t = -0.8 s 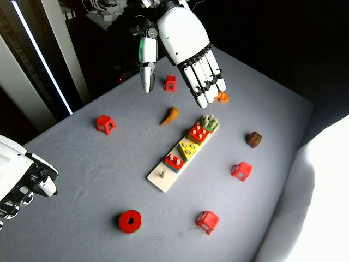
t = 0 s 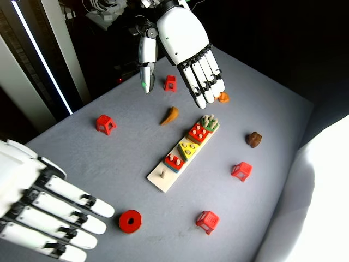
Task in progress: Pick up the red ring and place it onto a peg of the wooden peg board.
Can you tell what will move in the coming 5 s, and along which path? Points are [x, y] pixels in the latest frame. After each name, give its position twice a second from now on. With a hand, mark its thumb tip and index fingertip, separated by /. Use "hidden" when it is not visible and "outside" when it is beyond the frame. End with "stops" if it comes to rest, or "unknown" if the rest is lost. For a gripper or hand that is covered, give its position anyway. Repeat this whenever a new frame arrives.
left robot hand: [74, 200]/[112, 212] [96, 210]/[142, 223] [109, 218]/[156, 236] [116, 218]/[162, 237] [122, 218]/[167, 237] [123, 216]/[163, 233] [123, 214]/[153, 226] [122, 211]/[144, 221] [134, 190]/[155, 199] [150, 166]/[171, 172] [157, 161]/[178, 165]

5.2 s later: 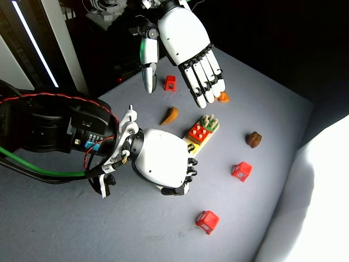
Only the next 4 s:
left robot hand: [159, 162]/[181, 164] [155, 162]/[177, 164] [150, 162]/[172, 164] [150, 164]/[172, 166] [150, 166]/[173, 168] [150, 167]/[176, 169] [141, 171]/[170, 173] [105, 172]/[114, 177] [70, 166]/[55, 172]

